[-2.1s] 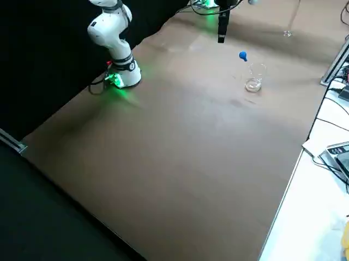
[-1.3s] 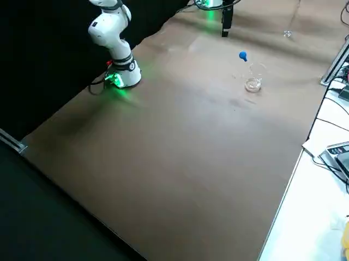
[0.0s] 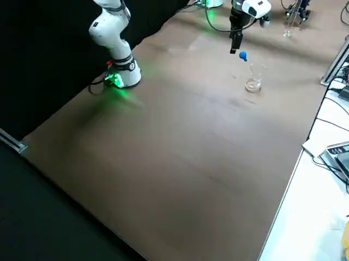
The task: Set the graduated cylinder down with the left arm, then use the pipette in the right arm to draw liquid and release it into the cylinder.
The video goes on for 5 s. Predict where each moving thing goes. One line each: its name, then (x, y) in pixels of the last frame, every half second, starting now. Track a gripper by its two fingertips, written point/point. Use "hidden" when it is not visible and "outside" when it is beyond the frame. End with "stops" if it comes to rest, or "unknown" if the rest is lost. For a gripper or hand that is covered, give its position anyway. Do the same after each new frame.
clear graduated cylinder: (293, 17) (293, 17) (294, 17) (294, 17) (294, 17) (293, 20) (293, 23) (290, 28) (279, 35) (274, 38) (269, 40)
robot's left gripper: (289, 17)/(301, 21) (286, 21)/(300, 23) (286, 23)/(300, 24) (286, 26)/(296, 27) (288, 26)/(294, 27) (289, 26)/(294, 27) (290, 28)/(295, 29) (286, 35)/(291, 36) (274, 44)/(280, 45) (264, 48)/(270, 49) (260, 52)/(265, 53)
robot's right gripper: (232, 52)/(231, 38) (232, 54)/(231, 39) (238, 56)/(239, 41) (251, 51)/(253, 34) (245, 55)/(248, 42) (240, 54)/(244, 44) (241, 55)/(244, 46) (240, 59)/(244, 50) (241, 59)/(243, 52) stops

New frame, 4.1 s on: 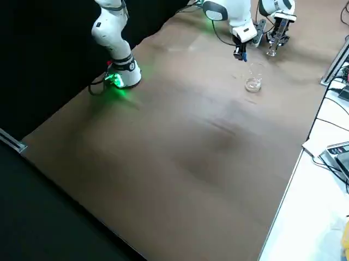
clear graduated cylinder: (278, 36) (273, 38) (269, 40) stops
robot's left gripper: (273, 45)/(278, 46) (263, 48)/(269, 50) (260, 52)/(265, 53) (259, 52)/(265, 53) (260, 52)/(266, 53) (261, 52)/(267, 53) (261, 52)/(268, 53) (262, 50)/(273, 52) (267, 46)/(281, 48) (284, 25)/(299, 27) outside

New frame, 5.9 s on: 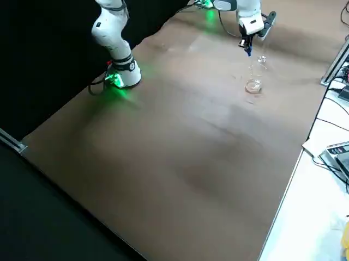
glass pipette with blue bulb: (252, 64) (252, 60) (255, 55) (256, 51) (256, 47) (257, 42) (258, 36) (259, 30) (260, 24) (260, 17) (263, 9)
robot's right gripper: (247, 50)/(249, 46) (248, 45)/(250, 42) (251, 39)/(253, 36) (252, 37)/(255, 33) (254, 30)/(256, 27) (255, 24)/(258, 20) (256, 18)/(259, 14) (257, 11)/(261, 7) (258, 5)/(261, 1) outside outside

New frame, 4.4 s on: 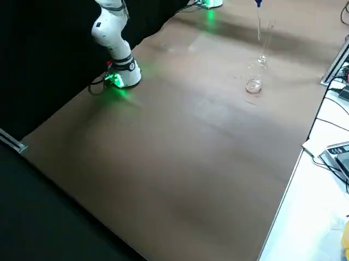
glass pipette with blue bulb: (259, 19) (262, 11) (266, 7) (270, 4) (274, 2) (274, 3) (272, 4) (271, 6) stops

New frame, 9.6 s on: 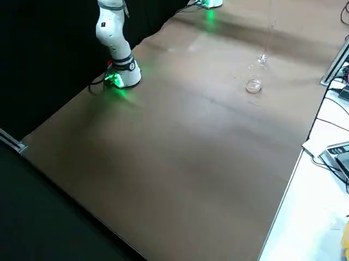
glass pipette with blue bulb: (271, 7) (272, 6) (273, 5) (273, 5) (270, 18) (268, 31) (264, 43) (260, 53) (257, 62) (256, 65) (255, 67)
robot's right gripper: outside outside outside outside outside (273, 8)/(274, 7) (267, 22)/(268, 20) (264, 30)/(265, 29) (260, 42)/(261, 40) (258, 45)/(260, 43) (256, 47)/(262, 39)

